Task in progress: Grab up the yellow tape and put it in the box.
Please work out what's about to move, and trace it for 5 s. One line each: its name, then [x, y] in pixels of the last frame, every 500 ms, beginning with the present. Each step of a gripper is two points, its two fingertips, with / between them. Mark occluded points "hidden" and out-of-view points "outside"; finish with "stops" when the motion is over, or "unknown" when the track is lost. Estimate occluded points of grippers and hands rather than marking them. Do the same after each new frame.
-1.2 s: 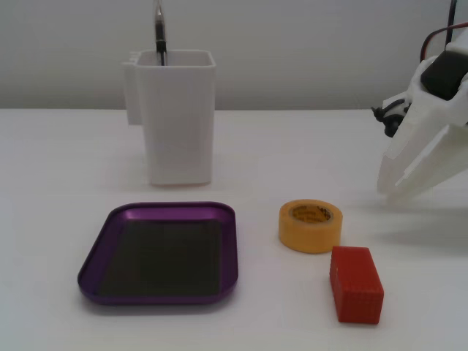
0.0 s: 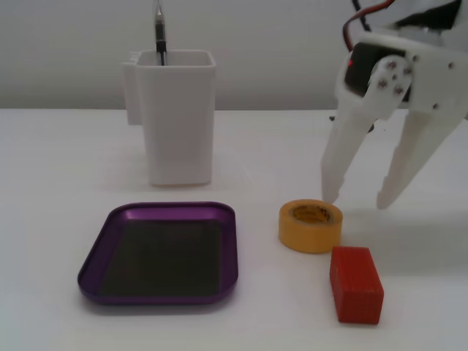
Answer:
yellow tape roll: [310, 226] [316, 205] [307, 183] [279, 177] [276, 178] [278, 179] [274, 178] [269, 177] [265, 176] stops
white robot gripper: [328, 203]/[381, 208] [309, 207]/[372, 212] [293, 196]/[364, 201] [279, 150]/[344, 161] [269, 159]/[327, 171] [260, 181]/[312, 192] [266, 164]/[314, 176] [271, 148]/[315, 161] [278, 158]/[320, 171] [281, 169]/[323, 182] [279, 169]/[320, 183]

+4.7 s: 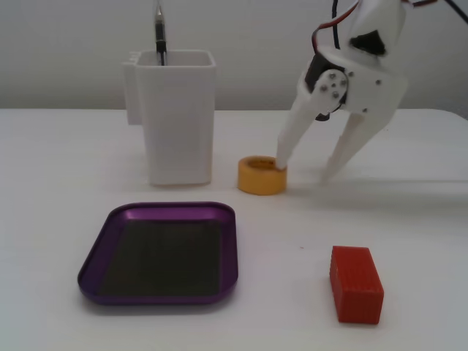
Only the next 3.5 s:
yellow tape roll: [262, 175] [267, 177] [284, 179] [282, 116] [196, 173] [177, 196] [175, 211] [173, 222]
white robot gripper: [280, 169]/[322, 183] [279, 170]/[319, 184] [292, 175]/[312, 186] [294, 117]/[310, 139] [207, 172]/[228, 193] outside outside outside

